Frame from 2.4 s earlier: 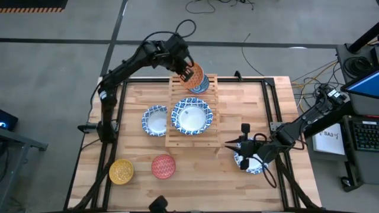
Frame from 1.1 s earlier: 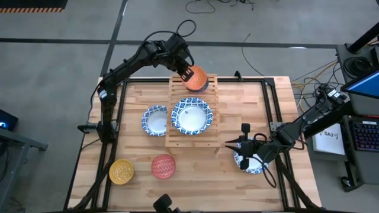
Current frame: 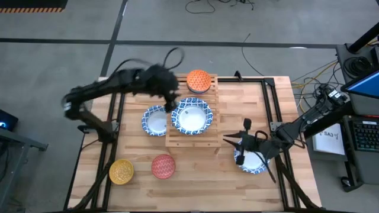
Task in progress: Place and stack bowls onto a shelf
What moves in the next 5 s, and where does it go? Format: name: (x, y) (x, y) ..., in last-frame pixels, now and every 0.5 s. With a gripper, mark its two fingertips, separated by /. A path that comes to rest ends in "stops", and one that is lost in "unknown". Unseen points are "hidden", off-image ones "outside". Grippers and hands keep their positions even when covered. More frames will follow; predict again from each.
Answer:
robot's left gripper: (179, 91)/(180, 95) (166, 112)/(167, 116) (157, 112)/(158, 115) (153, 110)/(154, 113) (153, 110)/(154, 114) (153, 111)/(154, 114) (153, 111)/(154, 114) (153, 111)/(154, 114) (154, 112)/(154, 115) (151, 117)/(153, 119) (145, 119)/(147, 121)
robot's right gripper: (223, 138)/(223, 136) (206, 114)/(206, 114) (181, 83)/(181, 83) (179, 76)/(179, 76) (180, 77)/(180, 77) (188, 67)/(188, 67) (189, 67)/(189, 67) (183, 84)/(183, 84) (186, 83)/(186, 83) (206, 114)/(206, 114) (212, 141)/(212, 141)

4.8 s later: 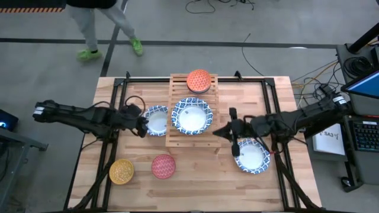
white bowl with blue rim: (158, 121) (158, 121) (158, 121) (158, 121) (156, 117) (155, 114) (150, 99) (147, 89) (163, 96) (174, 102) (183, 107)
robot's left gripper: (147, 119)/(148, 121) (143, 116)/(145, 118) (144, 110)/(148, 114) (143, 108)/(147, 112) (144, 112)/(147, 115) (145, 112)/(145, 112) (136, 98)/(136, 98) (136, 83)/(136, 83) (155, 95)/(155, 95) (170, 98)/(170, 98) (175, 100)/(175, 100)
robot's right gripper: (212, 132)/(212, 132) (210, 146)/(210, 146) (210, 146)/(210, 146) (210, 148)/(210, 148) (210, 148)/(210, 148) (210, 148)/(210, 148) (210, 149)/(210, 149) (212, 152)/(212, 152) (219, 164)/(219, 164) (221, 167)/(221, 167) (222, 167)/(222, 167)

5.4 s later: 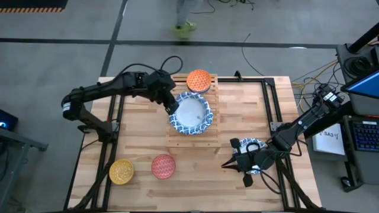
red zigzag bowl: (163, 166) (163, 166) (163, 166) (163, 166) (163, 166) (164, 166) (164, 167) (159, 171) (157, 170) (169, 140) (178, 108)
robot's left gripper: (175, 101)/(176, 102) (175, 100)/(178, 104) (177, 113)/(178, 119) (165, 123)/(166, 129) (153, 147)/(153, 151) (154, 153)/(155, 160) (157, 157)/(158, 163) (158, 161)/(158, 161) (160, 161)/(160, 161) (168, 123)/(168, 123) (174, 94)/(174, 94)
robot's right gripper: (222, 167)/(222, 167) (222, 167)/(222, 167) (222, 167)/(222, 167) (220, 162)/(220, 162) stops

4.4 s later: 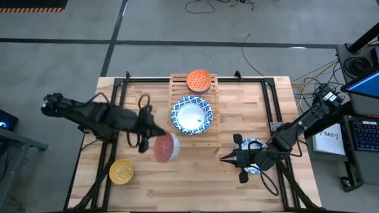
red zigzag bowl: (166, 147) (177, 111) (184, 96) (191, 81) (194, 76) (195, 77) (196, 78) stops
robot's left gripper: (166, 132)/(166, 132) (173, 97)/(173, 97) (181, 80)/(181, 80) (185, 68)/(185, 68) (187, 64)/(187, 64) (188, 65)/(188, 66) (189, 66)/(189, 67) (188, 65)/(190, 67) (189, 75)/(190, 79) (185, 83)/(185, 83) (174, 109)/(174, 109)
robot's right gripper: (220, 160)/(220, 160) (220, 160)/(220, 160) (220, 160)/(220, 160) (220, 160)/(220, 160) (220, 160)/(220, 160) (220, 160)/(220, 160) (220, 160)/(220, 160) (220, 160)/(220, 160) (220, 160)/(220, 160) (219, 150)/(219, 150) (207, 130)/(207, 130)

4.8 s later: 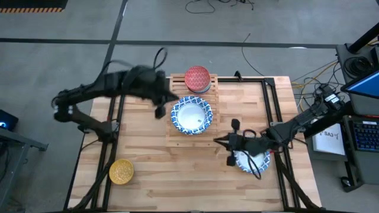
robot's left gripper: (179, 98)/(179, 98) (168, 113)/(168, 113) (163, 113)/(163, 113) (163, 114)/(163, 114) (165, 115)/(165, 115) (166, 121)/(166, 121) (164, 133)/(164, 133) stops
robot's right gripper: (214, 140)/(214, 140) (204, 101)/(204, 101) (208, 73)/(208, 73) (205, 73)/(205, 73) (207, 69)/(207, 69) (211, 91)/(211, 91) (219, 142)/(219, 142) (236, 168)/(236, 168) (240, 173)/(244, 169) (239, 169)/(244, 164) (243, 167)/(243, 167)

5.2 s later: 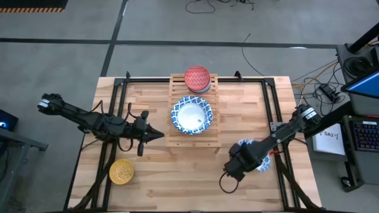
white bowl with blue rim: (252, 156) (233, 128) (206, 115) (196, 113) (192, 113) stops
robot's left gripper: (164, 135)/(164, 135) (164, 135)/(164, 135) (164, 133)/(164, 133) (164, 133)/(164, 133) (164, 133)/(164, 133) (164, 131)/(164, 131) (166, 128)/(166, 128) (167, 129)/(167, 129) (135, 154)/(135, 154) (127, 159)/(127, 165) (127, 158)/(126, 163)
robot's right gripper: (246, 164)/(246, 164) (231, 142)/(231, 142) (213, 132)/(213, 132) (204, 124)/(204, 123) (204, 125)/(203, 118) (201, 134)/(201, 129) (207, 134)/(208, 131) (212, 126)/(212, 126) (220, 135)/(220, 135) (217, 139)/(217, 139) (217, 143)/(217, 143)

